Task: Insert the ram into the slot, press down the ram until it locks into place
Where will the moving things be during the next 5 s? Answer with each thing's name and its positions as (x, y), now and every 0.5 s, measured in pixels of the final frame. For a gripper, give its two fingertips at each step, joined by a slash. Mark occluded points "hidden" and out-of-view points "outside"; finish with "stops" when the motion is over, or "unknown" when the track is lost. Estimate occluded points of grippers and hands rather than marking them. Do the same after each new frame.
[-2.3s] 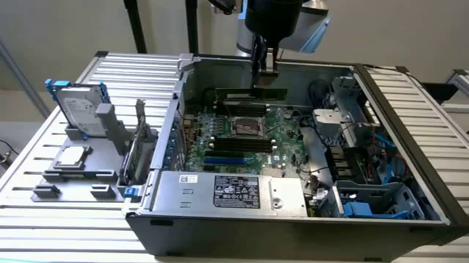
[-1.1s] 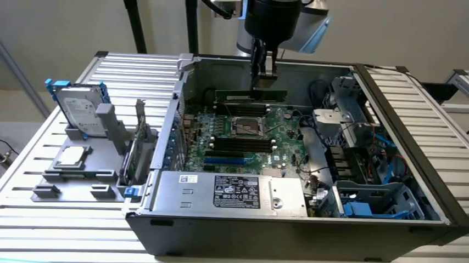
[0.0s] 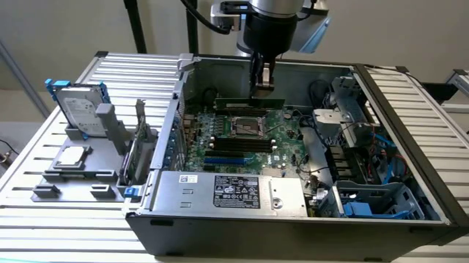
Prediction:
green RAM stick: (250, 104) (249, 107) (249, 110) (249, 111) (251, 113) (254, 116) (254, 121) (252, 126) (250, 129) (248, 132) (247, 134)
gripper: (253, 103)/(254, 104) (253, 106)/(253, 107) (253, 109)/(253, 110) (252, 110)/(252, 112) (254, 112)/(254, 114) (257, 116)/(257, 117) (257, 122)/(257, 123) (255, 126)/(255, 127) (252, 129)/(252, 130) (250, 132)/(250, 133) (250, 135)/(250, 136)

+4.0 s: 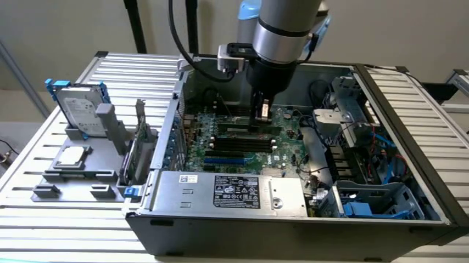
green RAM stick: (250, 129) (248, 132) (247, 134) (245, 137) (245, 138) (245, 139) stops
gripper: (252, 129)/(252, 130) (250, 132)/(250, 133) (250, 135)/(250, 136) (249, 136)/(249, 137) (248, 138)/(248, 139) (248, 140)/(248, 141) stops

